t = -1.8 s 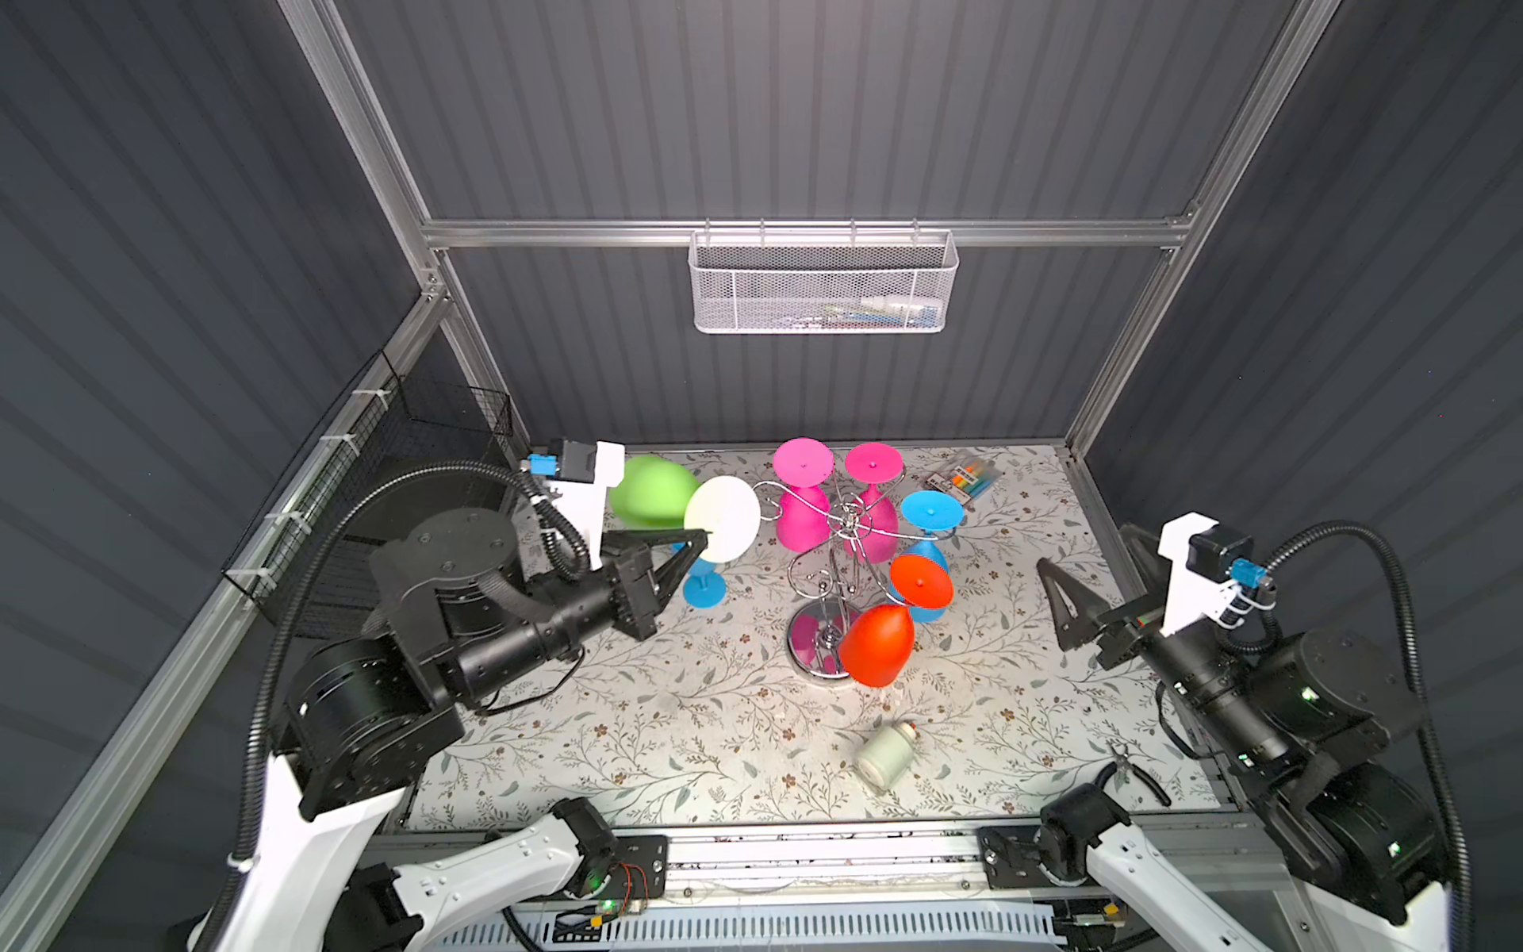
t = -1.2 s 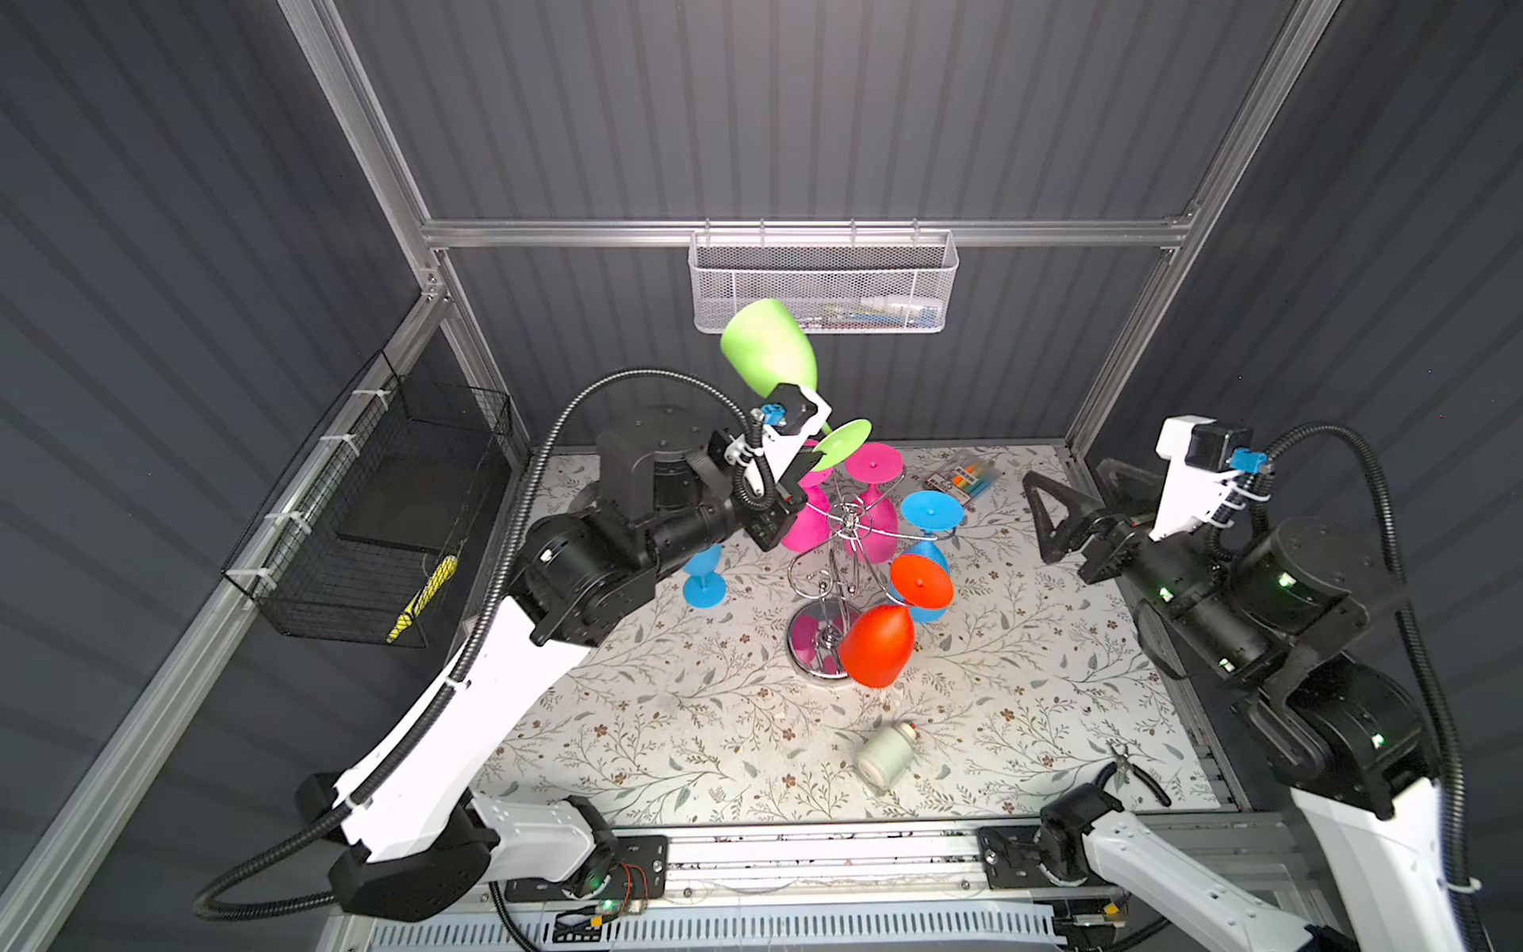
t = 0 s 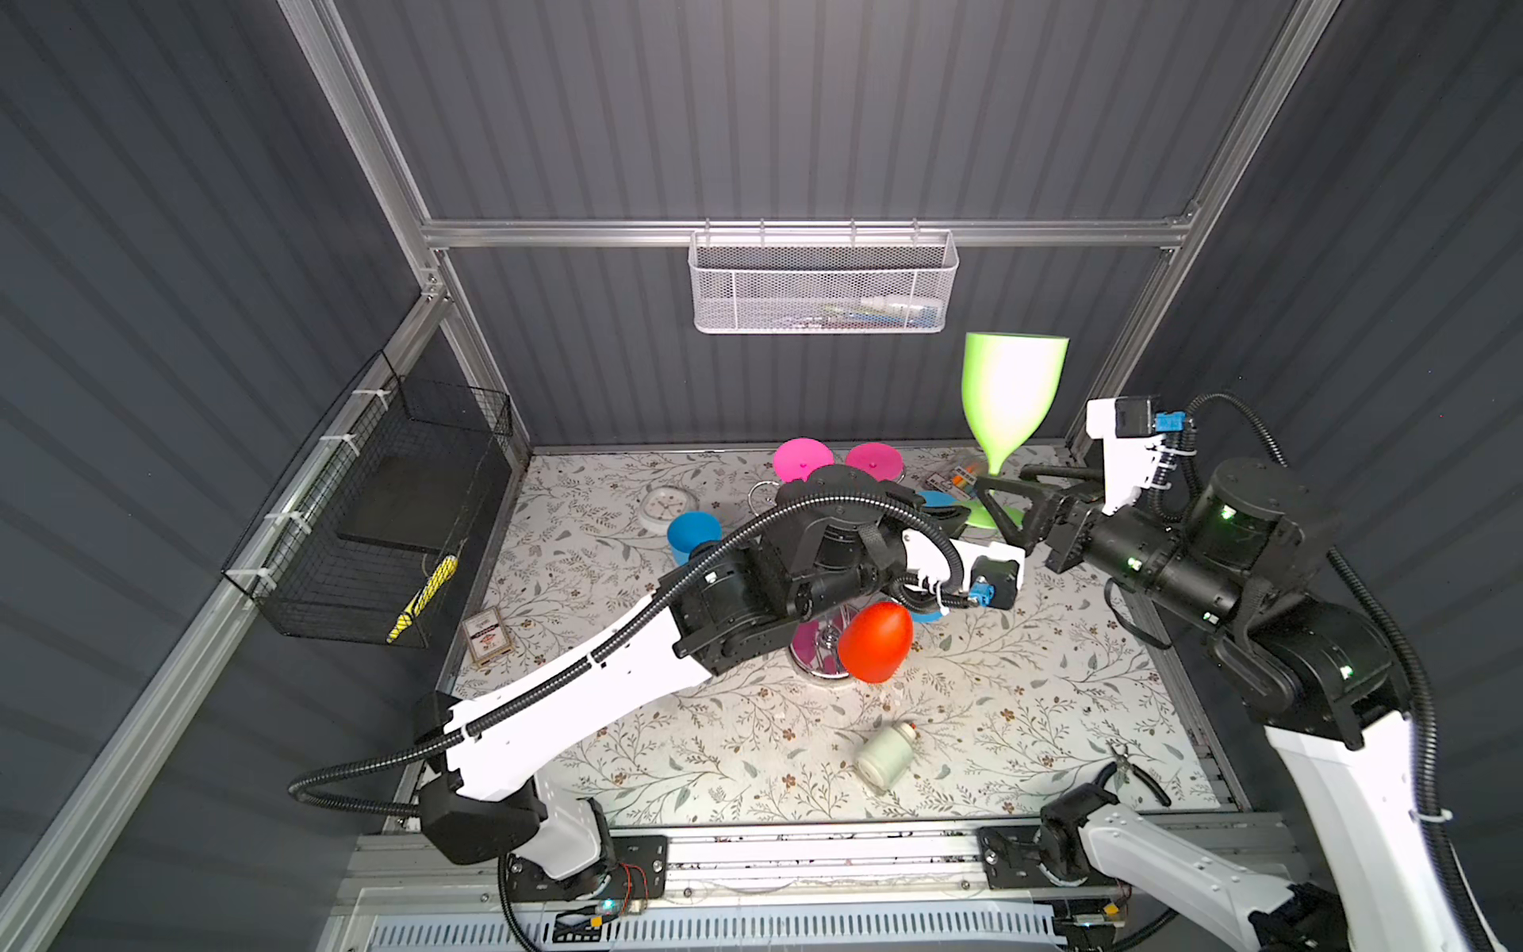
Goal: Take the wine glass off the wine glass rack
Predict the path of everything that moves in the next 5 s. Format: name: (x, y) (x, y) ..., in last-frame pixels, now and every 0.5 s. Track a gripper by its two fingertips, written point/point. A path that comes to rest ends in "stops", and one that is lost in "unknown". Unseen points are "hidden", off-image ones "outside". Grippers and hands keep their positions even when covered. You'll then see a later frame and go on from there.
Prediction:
green plastic wine glass: (1007, 407) (1028, 415) (1036, 422) (1061, 439) (1057, 464) (1030, 491) (1010, 508) (996, 514) (990, 510) (976, 490) (924, 431)
robot's left gripper: (965, 512)/(965, 514) (979, 522)/(978, 525) (979, 517)/(978, 529) (934, 447)/(963, 500) (882, 404)/(930, 448) (918, 461)/(958, 488) (927, 472)/(961, 495) (945, 484)/(965, 496) (949, 486)/(952, 487) (943, 489)/(945, 490) (867, 411)/(870, 412)
robot's right gripper: (978, 483)/(1022, 471) (988, 486)/(1007, 481) (994, 491)/(998, 489) (1025, 493)/(1031, 491) (1044, 530)/(1052, 525) (1043, 535)/(1050, 530) (1038, 536)/(1044, 530) (1027, 537)/(1033, 531) (1027, 534)/(1032, 528) (997, 559)/(1062, 496) (1030, 556)/(1122, 503)

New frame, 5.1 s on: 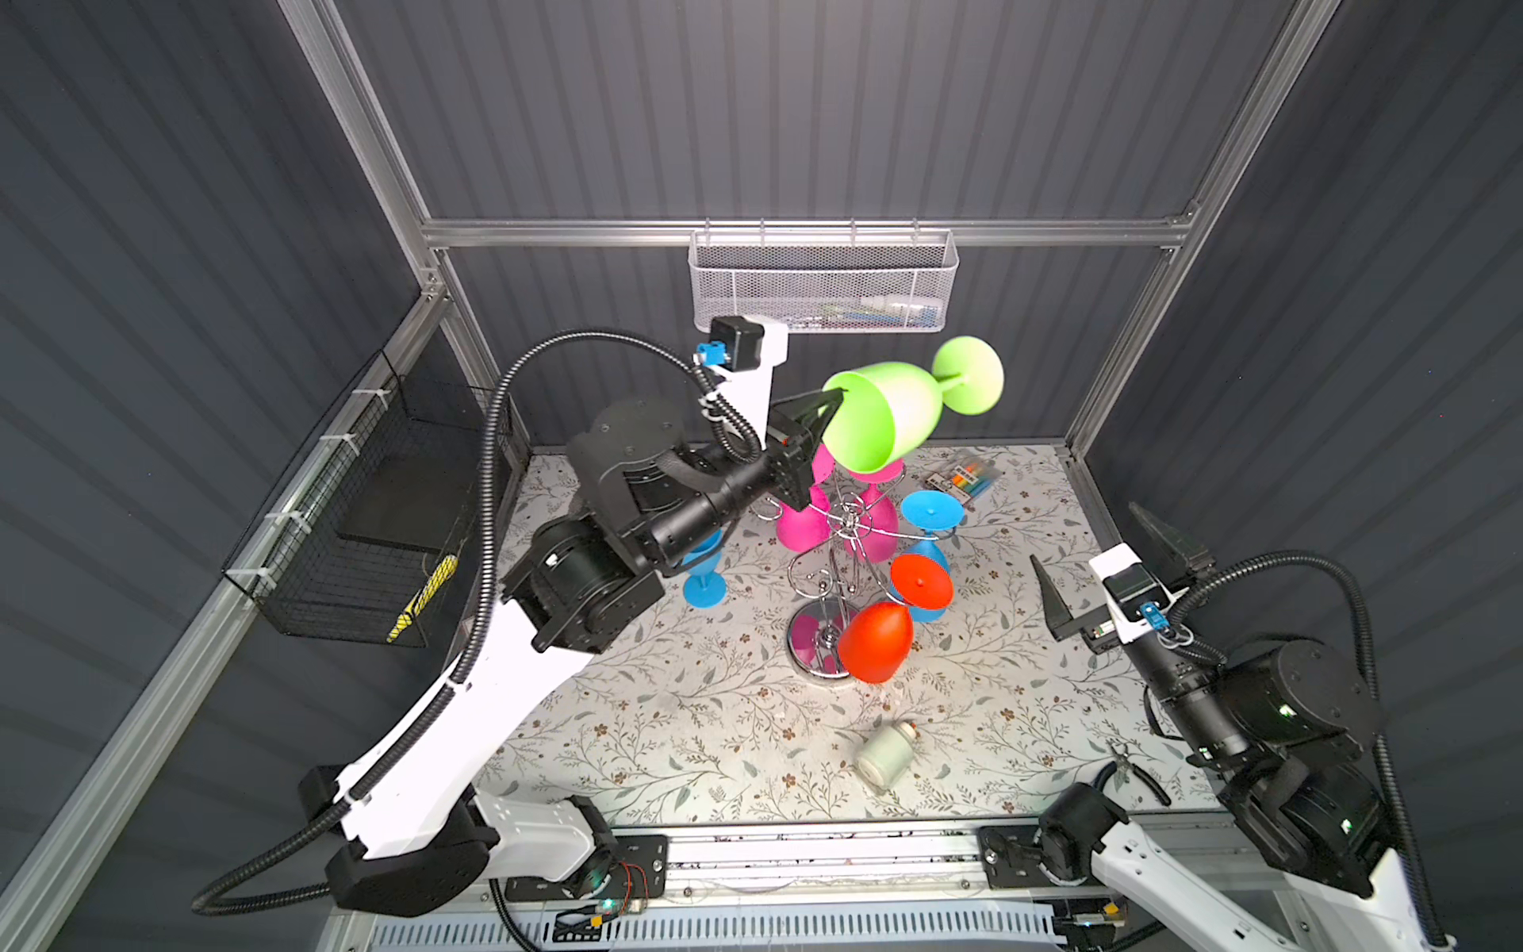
green plastic wine glass: (902, 407) (683, 381) (608, 461) (631, 527) (663, 569) (686, 610) (696, 635) stops
robot's left gripper: (838, 394)/(841, 395) (629, 390)/(632, 391) (566, 465)/(569, 466) (588, 523)/(591, 524) (629, 562)/(632, 562) (665, 598)/(667, 599) (669, 618)/(671, 619) (669, 617)/(671, 618) (671, 618)/(672, 618) (665, 620)/(676, 622) (649, 599)/(679, 605)

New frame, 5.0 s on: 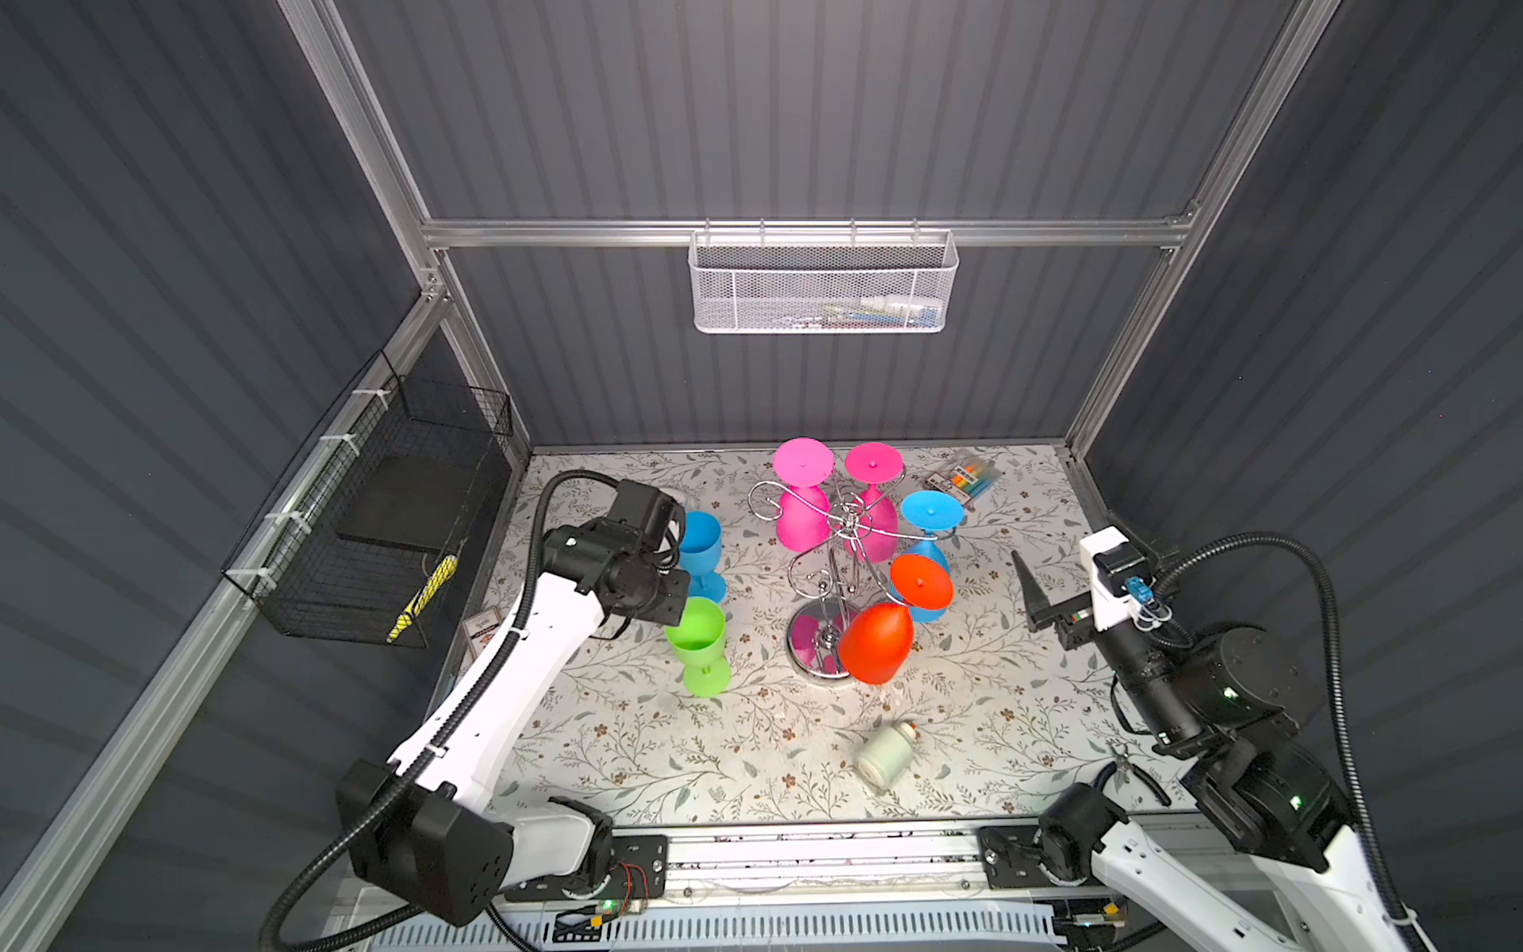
robot's left gripper: (649, 599)/(679, 605) (627, 546)/(671, 552) (632, 529)/(676, 534) stops
robot's right gripper: (1015, 551)/(1105, 512) (1044, 527)/(1131, 523) (997, 523)/(1038, 540) (957, 562)/(962, 584) (947, 576)/(947, 589) (944, 578)/(944, 585) (943, 580)/(943, 582) (946, 576)/(946, 577) (951, 570)/(951, 571) (941, 570)/(940, 571) (930, 552)/(930, 554)

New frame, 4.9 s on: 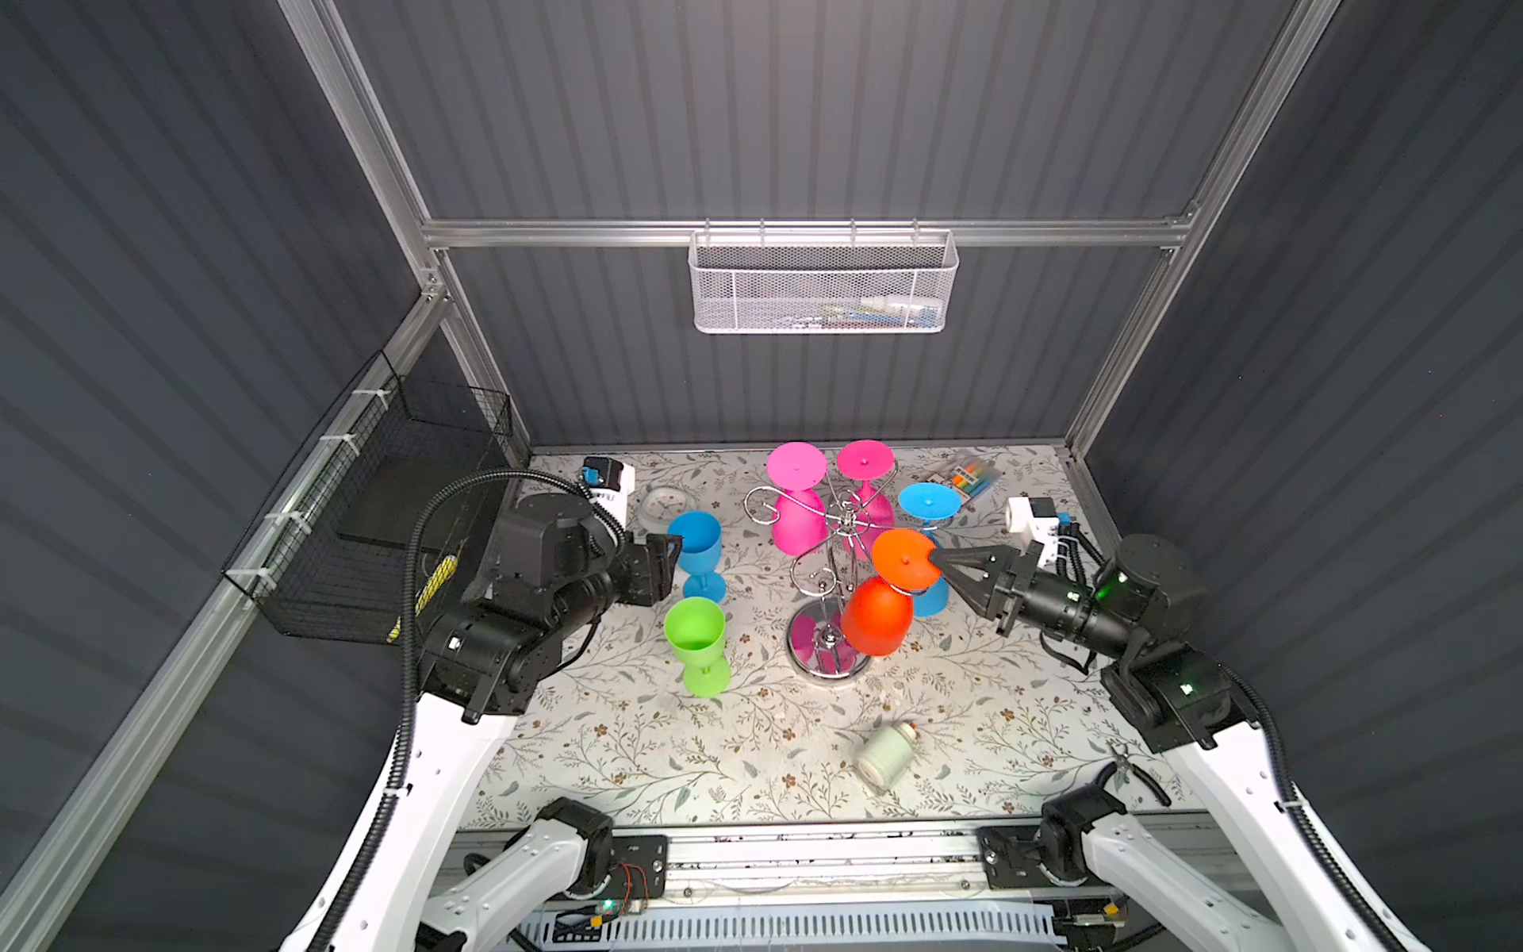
red-orange plastic wine glass: (885, 597) (880, 600) (885, 595) (895, 598) (911, 603) (937, 611) (987, 572) (1047, 462) (992, 412) (933, 419) (916, 426)
robot's left gripper: (634, 537)/(678, 541) (634, 537)/(678, 541) (635, 537)/(680, 541) (636, 537)/(680, 541) (633, 538)/(678, 542) (631, 521)/(677, 525) (650, 480)/(693, 482) (720, 430)/(747, 423) (843, 436)/(864, 430) (899, 454)/(916, 459) (924, 477)/(937, 484)
robot's right gripper: (932, 555)/(932, 557) (925, 549)/(925, 551) (936, 544)/(936, 547) (945, 548)/(945, 550) (963, 555)/(963, 557) (990, 572)/(990, 574) (1044, 548)/(1044, 551) (1084, 456)/(1084, 457) (1031, 456)/(1032, 453) (966, 514)/(968, 510) (948, 540)/(949, 535)

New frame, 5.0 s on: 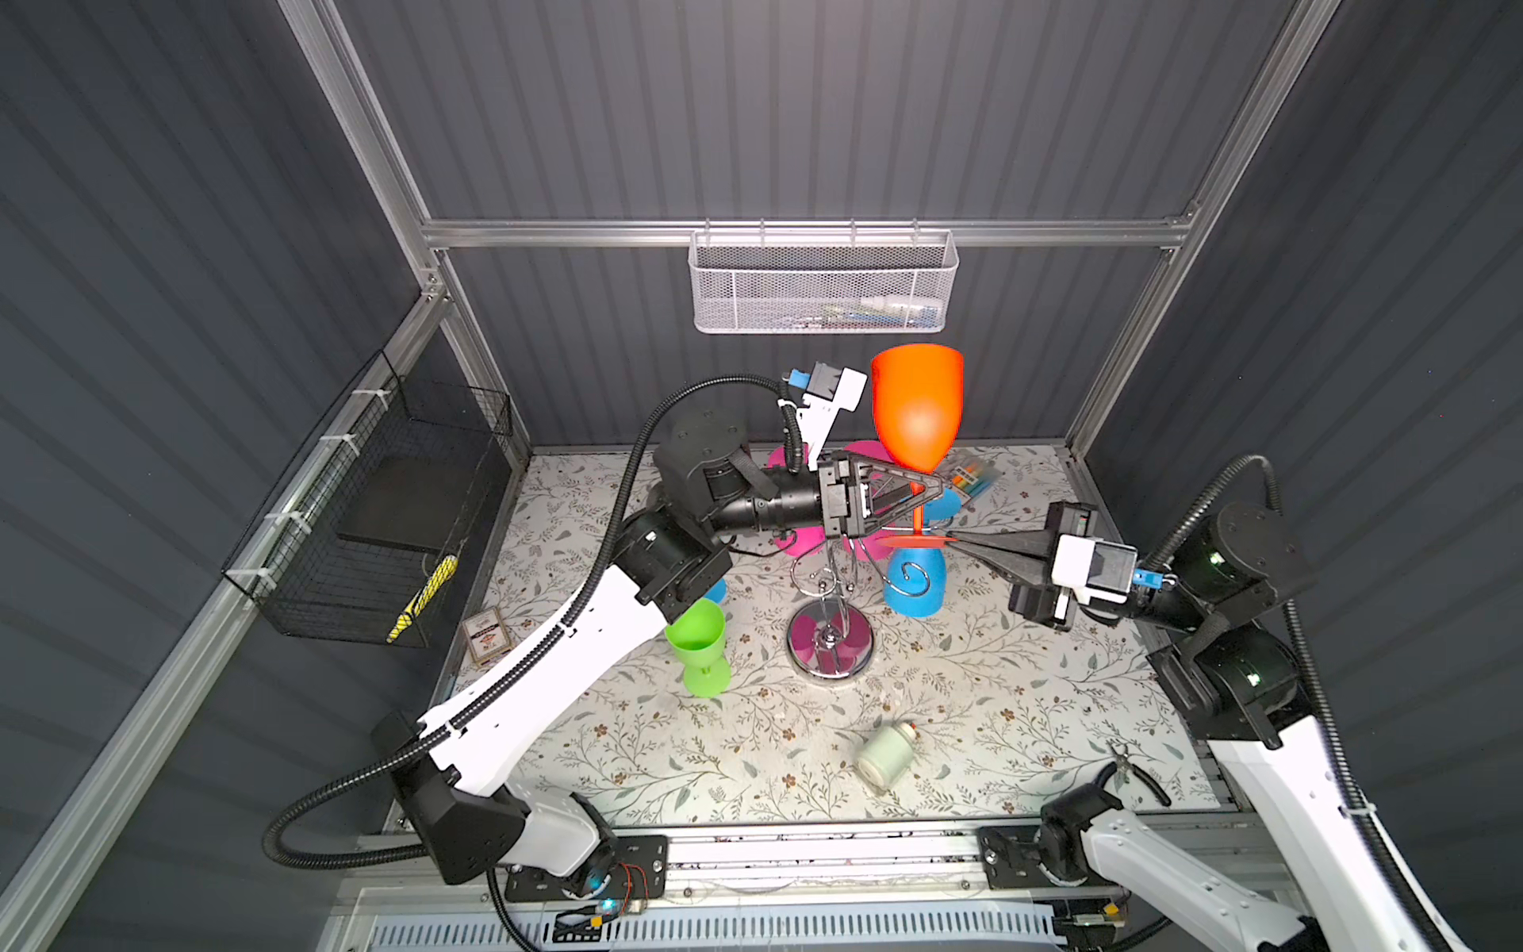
red-orange plastic wine glass: (916, 426) (933, 433) (945, 431) (878, 402) (835, 393) (842, 416) (845, 438) (854, 449) (861, 440) (871, 408) (996, 323)
robot's left gripper: (924, 477)/(937, 484) (933, 492)/(939, 494) (940, 498)/(942, 498) (882, 463)/(887, 466) (807, 445)/(813, 450) (783, 438)/(787, 445) (783, 441)/(785, 448) (796, 448)/(798, 455) (798, 446)/(800, 453) (776, 415)/(802, 475) (722, 424)/(777, 495)
robot's right gripper: (948, 540)/(949, 535) (946, 550)/(947, 546) (945, 554)/(949, 541) (944, 603)/(987, 504) (1007, 483)/(1075, 426) (969, 424)/(997, 419) (922, 444)/(932, 447) (913, 453)/(918, 455) (914, 456)/(915, 457) (924, 429)/(924, 429) (1054, 334)/(1056, 335)

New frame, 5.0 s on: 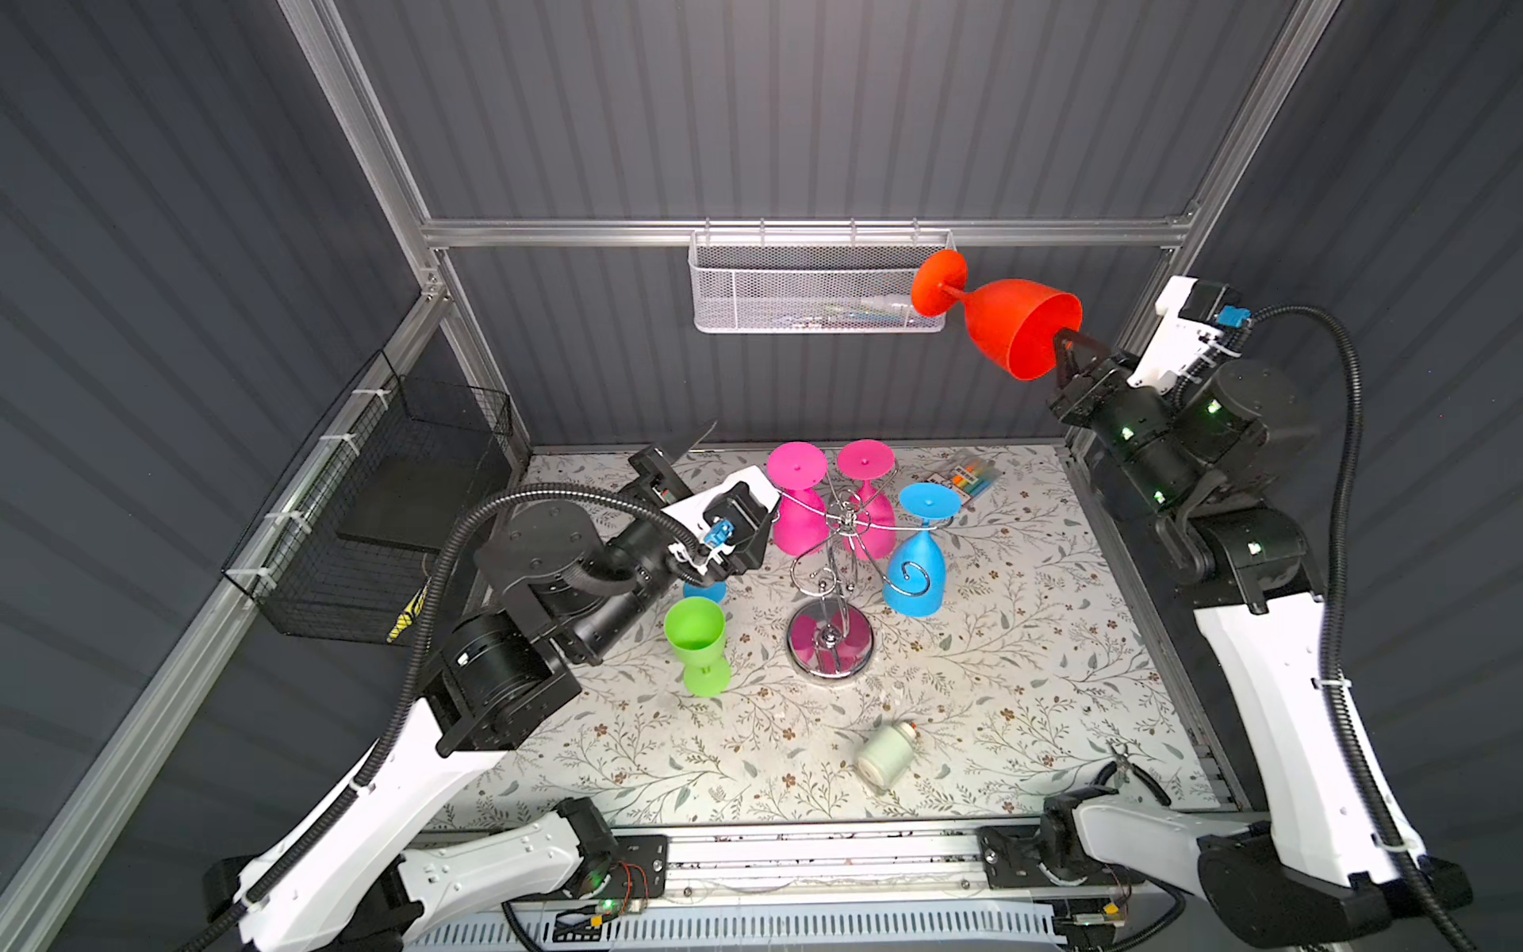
red-orange plastic wine glass: (1007, 317) (999, 423) (960, 480) (947, 498) stops
robot's left gripper: (719, 425)/(776, 497) (702, 446)/(771, 522) (696, 459)/(766, 532) (694, 466)/(763, 538) (694, 470)/(763, 541) (694, 471)/(763, 541) (700, 475)/(768, 544) stops
robot's right gripper: (1061, 334)/(1063, 335) (1039, 425)/(1041, 426) (991, 470)/(993, 471) (972, 486)/(974, 486) (966, 490)/(970, 490) (959, 480)/(981, 480) (974, 443)/(1006, 446) (995, 459)/(1008, 477) (970, 485)/(972, 506) (951, 488)/(953, 507) (945, 491)/(946, 502)

